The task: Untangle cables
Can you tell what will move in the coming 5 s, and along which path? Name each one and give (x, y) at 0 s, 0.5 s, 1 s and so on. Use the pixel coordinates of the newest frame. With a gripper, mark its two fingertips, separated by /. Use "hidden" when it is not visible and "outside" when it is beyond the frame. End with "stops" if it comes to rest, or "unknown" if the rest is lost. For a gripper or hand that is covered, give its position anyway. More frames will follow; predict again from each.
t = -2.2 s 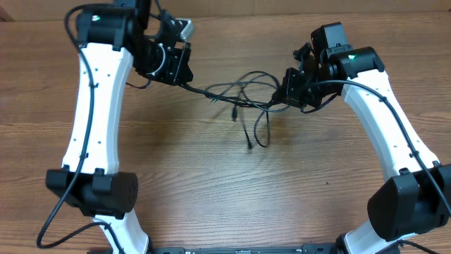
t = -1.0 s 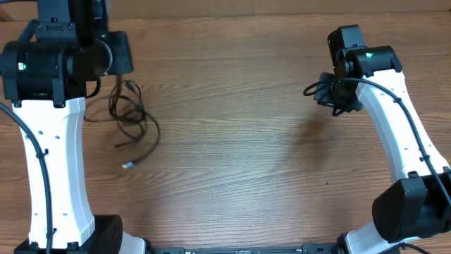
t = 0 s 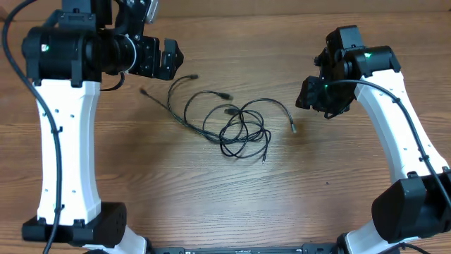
black cable: (233, 124) (233, 124) (233, 124) (231, 122) (228, 120) (229, 107) (229, 97) (222, 97) (218, 97) (218, 97) (218, 101)
long black cable with slim plug: (215, 126) (220, 126) (220, 126) (219, 124) (219, 121) (223, 109) (225, 99) (218, 101) (215, 101) (215, 102) (215, 108)
black USB cable: (233, 130) (233, 130) (233, 130) (231, 128) (230, 127) (233, 116) (235, 107) (228, 110) (225, 111) (225, 111) (224, 119)
robot's left gripper: (142, 53)/(182, 59) (130, 87)/(172, 88) (141, 126)/(182, 127) (208, 124)/(239, 139) (238, 137)/(249, 144) (242, 112)/(242, 112) (248, 60)/(248, 60) (247, 57)/(247, 58) (243, 56)/(243, 57) (242, 59)/(242, 59) (252, 55)/(252, 55)
robot's right gripper: (299, 105)/(315, 108) (299, 109)/(317, 112) (317, 120)/(339, 127) (324, 113)/(354, 128) (324, 112)/(354, 130) (308, 105)/(342, 120) (275, 101)/(303, 109) (245, 97)/(271, 95) (236, 91)/(259, 95) (232, 79)/(250, 91) (219, 93)/(231, 101)

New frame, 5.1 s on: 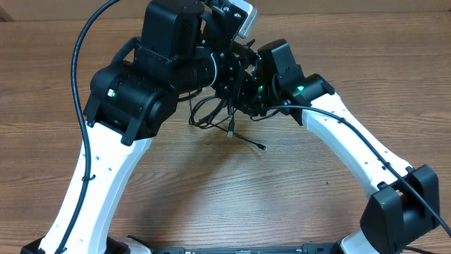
black cable: (218, 102) (225, 113) (247, 106) (239, 112) (206, 128) (194, 121) (188, 118) stops
long black cable with slim plug: (215, 109) (220, 113) (201, 86) (181, 97) (151, 113) (153, 100) (158, 106) (162, 112) stops
black USB cable: (224, 120) (233, 124) (248, 118) (236, 120) (209, 134) (194, 137) (187, 136) stops
robot's left gripper: (254, 56)/(254, 56) (230, 65)/(230, 65) (118, 47)/(118, 47) (70, 46)/(70, 46) (24, 57)/(24, 56) (94, 35)/(94, 35) (68, 32)/(92, 25) (125, 74)/(157, 70) (148, 100)/(175, 100) (155, 108)/(172, 107) (157, 101)/(172, 100)
robot's right gripper: (219, 96)/(229, 102) (243, 108)/(243, 108) (293, 106)/(293, 106) (317, 107)/(317, 107) (357, 109)/(357, 109) (284, 106)/(288, 107) (271, 111)/(275, 112) (272, 113)/(275, 113) (273, 115)/(276, 116) stops

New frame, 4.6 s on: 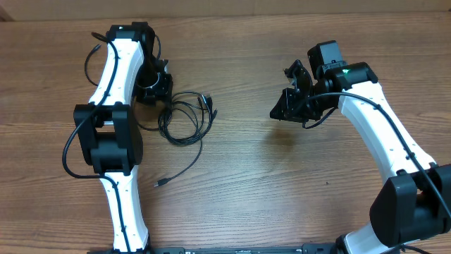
black cable: (188, 118) (188, 118) (190, 117) (207, 101) (225, 85) (223, 76) (221, 66) (220, 57) (217, 57) (225, 56) (237, 52)
long black cable with slim plug: (159, 111) (159, 111) (159, 113) (177, 106) (195, 100) (194, 104) (195, 108) (197, 110) (198, 115) (200, 116) (203, 116)
black USB cable: (187, 135) (187, 135) (190, 135) (204, 128) (218, 121) (215, 126) (216, 128) (218, 130) (221, 136) (224, 135) (228, 134)
robot's left gripper: (157, 105)/(171, 105) (158, 104)/(172, 103) (170, 118)/(170, 118) (190, 65)/(190, 65) (221, 62)/(221, 62) (218, 56)/(218, 56) (215, 47)/(215, 47) (216, 23)/(216, 23) (205, 20)/(205, 20) (201, 26)/(202, 26) (222, 27)/(222, 27)
robot's right gripper: (273, 116)/(276, 116) (273, 117)/(277, 117) (273, 117)/(277, 117) (271, 116)/(275, 116) (239, 110)/(244, 109) (236, 106)/(250, 105) (219, 109)/(229, 105) (216, 100)/(227, 94) (222, 81)/(222, 81) (249, 59)/(249, 59) (263, 60)/(263, 60)

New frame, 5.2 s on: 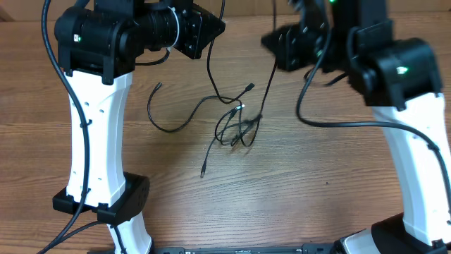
black cable: (241, 51) (245, 40) (253, 46) (258, 52) (259, 51) (259, 49) (266, 58) (267, 59) (301, 51) (359, 42) (375, 66)
long black cable with slim plug: (204, 117) (223, 107) (230, 101) (230, 100) (230, 100) (230, 100) (230, 100) (230, 100) (236, 100) (245, 100) (246, 100)
black USB cable: (229, 135) (257, 124) (267, 117) (267, 115) (267, 115) (267, 115) (267, 115) (267, 115) (275, 115) (288, 115) (288, 115)
robot's left gripper: (224, 27)/(224, 27) (225, 24)/(225, 24) (224, 24)/(225, 24) (232, 13)/(233, 13) (243, 5)/(243, 5) (258, 3)/(258, 3) (267, 9)/(267, 9) (269, 11)/(269, 11) (228, 21)/(237, 25) (186, 35)/(214, 43) (186, 50)/(209, 56)
robot's right gripper: (269, 34)/(269, 34) outside (282, 46)/(282, 46) (272, 62)/(275, 61) (255, 70)/(266, 63) (250, 71)/(265, 59) (274, 47)/(299, 35) (274, 43)/(274, 43) (309, 28)/(309, 28) outside outside

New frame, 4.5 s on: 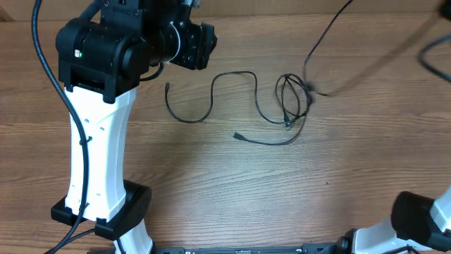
black cable: (359, 42) (375, 66) (391, 89) (407, 113) (405, 116) (403, 119) (399, 121) (400, 119) (402, 117) stops
long black cable with slim plug: (245, 100) (246, 100) (247, 100) (248, 100) (248, 100) (248, 100) (248, 100) (248, 100) (248, 100) (241, 102) (227, 106)
black USB cable: (288, 115) (288, 115) (288, 115) (288, 115) (288, 115) (288, 115) (288, 115) (288, 115) (287, 115) (279, 114) (262, 114)
robot's left gripper: (186, 35)/(214, 43) (186, 50)/(209, 56) (181, 63)/(204, 69) (180, 76)/(201, 80) (176, 83)/(200, 88) (134, 132)/(166, 130) (129, 136)/(164, 128) (138, 131)/(169, 124) (147, 129)/(179, 123) (151, 129)/(183, 123) (157, 123)/(190, 117)
robot's right gripper: outside outside outside outside (409, 70)/(433, 91) (346, 105)/(373, 118) (313, 80)/(345, 85) (303, 95)/(321, 98) (298, 97)/(314, 99) (301, 102)/(306, 103) (275, 128)/(275, 128)

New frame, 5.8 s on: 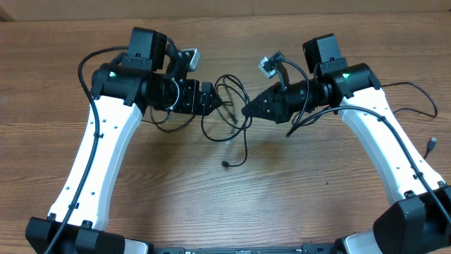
long black cable with slim plug: (203, 113) (200, 113) (199, 112) (198, 111) (186, 105) (168, 97) (171, 100) (181, 104) (186, 107) (186, 108) (185, 110)
black USB cable: (234, 114) (230, 112) (229, 111) (228, 109) (215, 109) (195, 109) (196, 116) (207, 123) (213, 128) (209, 132) (204, 135)
robot's left gripper: (194, 100)/(220, 101) (200, 92)/(224, 96) (211, 93)/(211, 93) (201, 91)/(210, 92) (208, 92)/(208, 92) (167, 78)/(168, 78) (183, 77)/(183, 77) (200, 74)/(200, 74) (205, 77)/(205, 77) (205, 77)/(205, 78) (200, 74)/(200, 74)
robot's right gripper: (244, 111)/(244, 111) (240, 110)/(240, 110) (239, 109)/(239, 109) (239, 107)/(239, 107) (239, 108)/(239, 108) (289, 104)/(289, 104) (257, 97)/(262, 97) (231, 104)/(237, 99) (224, 105)/(227, 103) (241, 96)/(244, 95) (220, 111)/(225, 104)

